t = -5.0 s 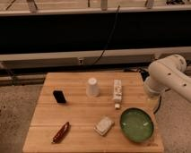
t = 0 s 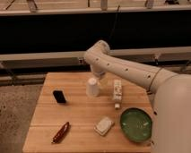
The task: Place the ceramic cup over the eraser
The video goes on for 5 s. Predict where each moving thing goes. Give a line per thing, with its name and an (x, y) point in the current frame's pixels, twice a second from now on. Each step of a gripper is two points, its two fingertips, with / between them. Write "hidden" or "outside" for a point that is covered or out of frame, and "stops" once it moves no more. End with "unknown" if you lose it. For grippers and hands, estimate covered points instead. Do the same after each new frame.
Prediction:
robot's right gripper: (104, 88)/(93, 74) (101, 88)/(90, 75) (100, 89)/(88, 77) (99, 91)/(87, 79) (98, 92)/(86, 80) (97, 92)/(85, 81) (96, 92)/(84, 81) (96, 92)/(83, 82) (96, 91)/(84, 80) (99, 91)/(87, 80) (98, 91)/(85, 80)

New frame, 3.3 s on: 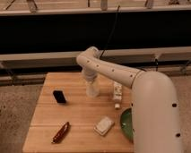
white ceramic cup: (93, 88) (93, 88) (93, 88) (93, 88) (92, 87) (91, 87) (89, 86) (88, 85) (87, 85) (86, 84) (81, 84)
robot's right gripper: (96, 92)/(83, 81) (96, 92)/(83, 81) (98, 91)/(86, 80) (98, 91)/(86, 80) (97, 91)/(85, 80) (95, 90)/(88, 84) (92, 87)/(91, 86) (91, 87)/(90, 86) (90, 85)/(89, 84) (85, 82)/(84, 82) (79, 82)/(78, 81)

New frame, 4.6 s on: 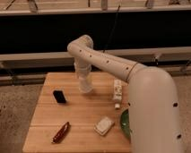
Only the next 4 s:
white ceramic cup: (85, 84) (80, 84) (75, 85) (71, 81) (63, 80) (58, 84) (59, 89) (61, 93) (63, 96)
robot's right gripper: (84, 82)/(83, 81) (78, 82)/(77, 82) (72, 83)/(71, 82) (71, 81)/(70, 80) (61, 78)/(60, 78) (56, 83)/(54, 83) (57, 88)/(56, 87) (62, 92)/(56, 92) (71, 94)/(52, 92)

